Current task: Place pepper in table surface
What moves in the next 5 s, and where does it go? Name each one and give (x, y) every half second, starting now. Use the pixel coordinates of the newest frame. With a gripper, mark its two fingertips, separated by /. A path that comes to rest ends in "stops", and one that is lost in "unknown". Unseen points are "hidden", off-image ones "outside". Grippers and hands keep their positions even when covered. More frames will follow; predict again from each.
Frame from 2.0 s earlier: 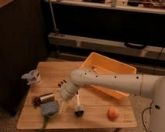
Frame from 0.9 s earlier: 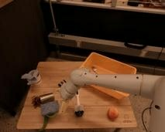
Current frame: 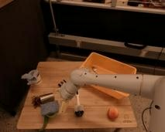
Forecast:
robot's right gripper: (58, 112)/(53, 93) (53, 113)/(41, 97) (44, 118)/(24, 108) (45, 118)/(24, 110) (44, 119)/(20, 117) (45, 120)/(22, 118) (47, 123)/(25, 122) (48, 124)/(27, 123) (51, 124)/(30, 122) (51, 124)/(30, 123) (50, 125)/(29, 124)

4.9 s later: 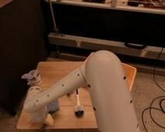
green pepper: (45, 122) (45, 122) (41, 122) (38, 119) (41, 112) (55, 102) (68, 102) (77, 107) (85, 111) (87, 111) (87, 111)
robot's right gripper: (50, 125)/(29, 124) (46, 126)/(32, 126) (39, 127)/(36, 127) (35, 126)/(34, 126) (36, 117)/(34, 117) (52, 104)/(51, 103) (65, 106)/(64, 105) (73, 110)/(72, 109) (81, 115)/(80, 113) (83, 116)/(83, 114) (84, 116)/(83, 114)

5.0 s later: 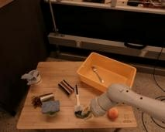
green pepper: (87, 111) (87, 111) (87, 111) (87, 111) (85, 110) (87, 110) (91, 110) (91, 110) (92, 109) (94, 110) (93, 112)
robot's right gripper: (84, 116)/(83, 114) (84, 116)/(83, 114) (85, 118)/(84, 117) (86, 118)/(85, 117) (85, 117)/(84, 117) (87, 117)/(86, 117) (91, 117)/(90, 116) (91, 115)/(90, 115) (96, 118)/(86, 112) (101, 119)/(84, 109) (100, 118)/(83, 108)

